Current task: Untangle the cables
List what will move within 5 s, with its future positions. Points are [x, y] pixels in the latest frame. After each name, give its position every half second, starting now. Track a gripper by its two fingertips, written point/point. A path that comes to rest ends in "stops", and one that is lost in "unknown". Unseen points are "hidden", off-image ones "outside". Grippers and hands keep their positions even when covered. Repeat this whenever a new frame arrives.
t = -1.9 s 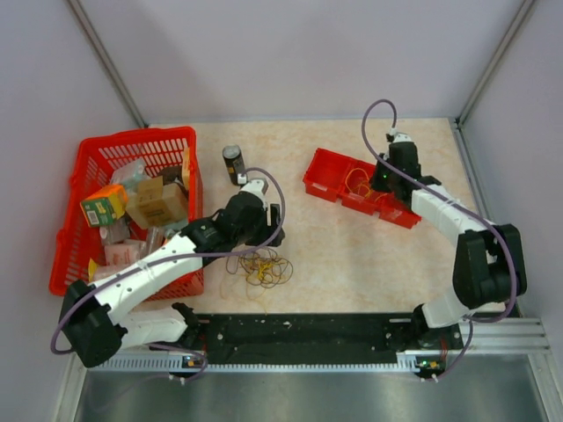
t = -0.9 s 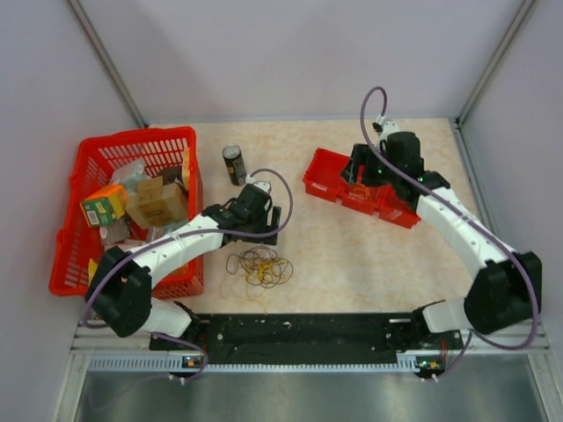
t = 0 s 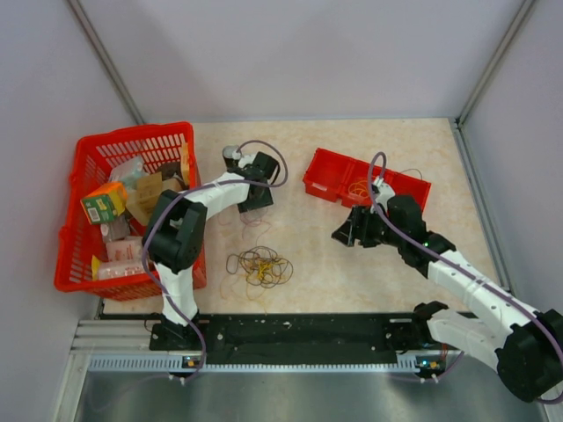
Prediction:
thin pink cable: [249, 224] [253, 217] [259, 208] [268, 201] [268, 190] [272, 190] [276, 196] [276, 196] [284, 189] [317, 175] [326, 176]
robot's left gripper: [246, 209]/[261, 205] [250, 214]/[256, 211] [259, 195]/[259, 195] [268, 174]/[268, 174] [265, 165]/[265, 165] [269, 166]/[269, 166] [282, 186]/[282, 186] [286, 174]/[286, 174] [273, 170]/[284, 170] [222, 185]/[246, 190] [258, 222]/[280, 226]
robot's right gripper: [333, 234]/[349, 233] [334, 235]/[350, 234] [329, 239]/[346, 235] [276, 202]/[289, 187] [260, 186]/[261, 186] [269, 193]/[286, 174] [300, 200]/[301, 174] [261, 214]/[270, 190] [273, 182]/[273, 182] [323, 137]/[323, 137] [328, 168]/[328, 168]

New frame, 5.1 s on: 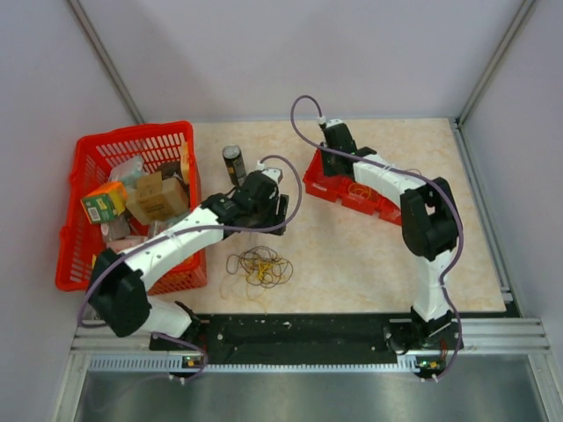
thin pink cable: [259, 248] [259, 248] [260, 246] [261, 234] [259, 207] [266, 189] [291, 188] [301, 173] [307, 157] [324, 161] [325, 158]
robot's left gripper: [263, 224]/[283, 227] [256, 226]/[281, 231] [261, 232]/[277, 235] [272, 203]/[272, 203] [270, 184]/[270, 184] [253, 158]/[253, 158] [241, 161]/[241, 161] [266, 183]/[284, 184] [231, 188]/[259, 190] [241, 206]/[266, 208] [248, 209]/[272, 211]
robot's right gripper: [327, 170]/[328, 170] [316, 172]/[335, 170] [331, 185]/[354, 182] [306, 217]/[322, 204] [272, 200]/[281, 175] [248, 219]/[259, 205] [271, 167]/[271, 166] [305, 130]/[306, 129] [321, 118]/[321, 118] [330, 129]/[330, 129] [333, 117]/[333, 117]

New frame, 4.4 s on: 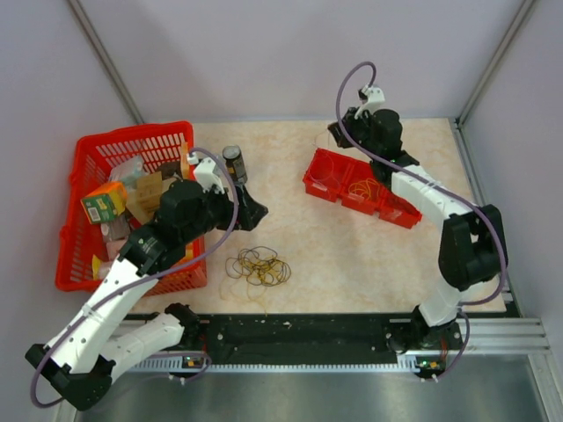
thin pink cable: [324, 162] [325, 159] [325, 155] [331, 133] [334, 127] [333, 135] [332, 137] [331, 138] [330, 150] [329, 164] [328, 172]
robot's left gripper: [240, 207]/[265, 208] [247, 209]/[272, 211] [247, 210]/[271, 212] [250, 211]/[274, 213] [254, 212]/[277, 214] [255, 212]/[278, 214] [255, 212]/[278, 215] [254, 214]/[277, 217] [254, 215]/[277, 218] [253, 215]/[276, 218] [259, 223]/[282, 226]
robot's right gripper: [329, 126]/[330, 126] [334, 121]/[334, 121] [330, 115]/[330, 115] [331, 98]/[331, 98] [339, 87]/[339, 87] [337, 97]/[338, 97] [338, 133]/[338, 133] [340, 100]/[340, 100] [340, 93]/[340, 93] [335, 118]/[336, 118] [335, 151]/[336, 151]

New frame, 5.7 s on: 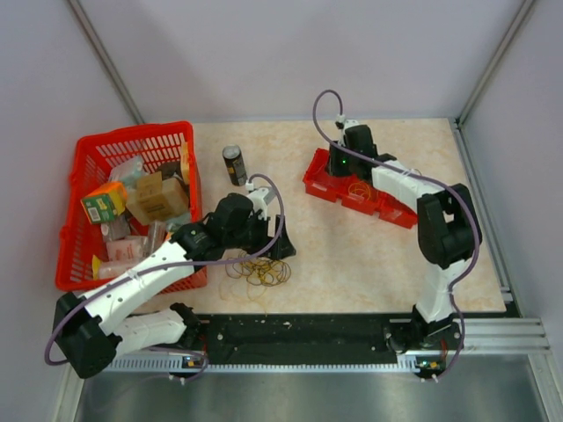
black cable: [259, 265] [260, 265] [261, 266] [262, 266] [277, 250] [291, 234] [306, 217] [373, 165] [416, 149] [433, 163] [413, 149]
yellow and black cable tangle: [259, 269] [260, 270] [260, 271] [261, 272] [264, 272] [267, 273] stops
robot's left gripper: [272, 246]/[294, 251] [270, 243]/[289, 248] [257, 255]/[278, 258] [256, 261]/[275, 263] [256, 259]/[273, 259] [264, 259]/[274, 258] [263, 261]/[272, 259] [253, 254]/[265, 251] [261, 248]/[280, 247] [274, 246]/[294, 250] [275, 239]/[293, 244]
robot's right gripper: [325, 170]/[331, 170] [320, 188]/[339, 184] [278, 268]/[285, 266] [278, 268]/[283, 268] [281, 271]/[288, 270] [285, 271]/[285, 271] [343, 176]/[343, 176] [424, 125]/[424, 125] [433, 106]/[434, 107] [425, 120]/[425, 120] [436, 100]/[436, 100]

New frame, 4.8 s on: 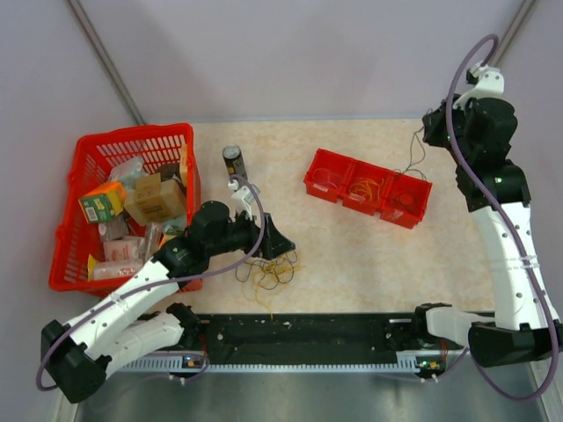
black cable: [415, 153] [410, 141] [417, 152] [415, 155] [412, 162] [412, 169] [411, 176] [408, 188] [408, 193] stops
robot's left gripper: [275, 239]/[294, 245] [274, 239]/[293, 245] [273, 239]/[292, 245] [273, 239]/[292, 245] [273, 239]/[292, 246] [274, 240]/[292, 246] [274, 240]/[293, 247] [273, 243]/[291, 249] [266, 252]/[287, 256] [259, 257]/[280, 261] [267, 256]/[267, 256]
robot's right gripper: [427, 116]/[427, 116] [434, 96]/[434, 96] [439, 115]/[439, 115] [449, 90]/[450, 90] [433, 133]/[433, 133] [448, 133]/[448, 133] [431, 148]/[431, 148] [410, 186]/[410, 186] [398, 190]/[399, 191] [351, 199]/[372, 198] [291, 273]/[301, 272]

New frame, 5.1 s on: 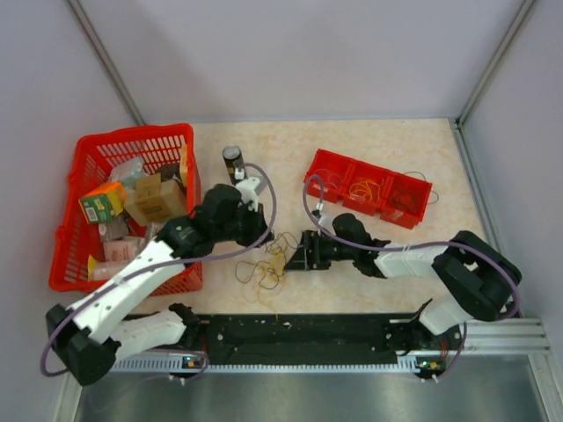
black cable: [272, 252] [255, 225] [245, 200] [266, 189] [269, 187] [271, 188] [273, 192] [283, 201] [285, 199] [289, 194] [301, 177]
yellow and black cable tangle: [267, 271] [265, 264] [263, 259] [262, 264] stops
robot's left gripper: [272, 237]/[272, 237] [250, 193]/[250, 193] [207, 156]/[207, 156] [244, 157]/[244, 157] [256, 165]/[256, 165] [257, 168]/[257, 168] [262, 178]/[262, 178] [267, 181]/[267, 181] [270, 175]/[270, 175] [255, 186]/[277, 190] [288, 244]/[299, 244]
robot's right gripper: [284, 267]/[296, 267] [283, 261]/[283, 261] [285, 255]/[296, 256] [287, 223]/[298, 206] [261, 216]/[268, 203] [263, 211]/[272, 196] [268, 201]/[274, 191] [268, 196]/[273, 187] [273, 216]/[284, 193] [289, 190]/[289, 190] [312, 160]/[312, 159]

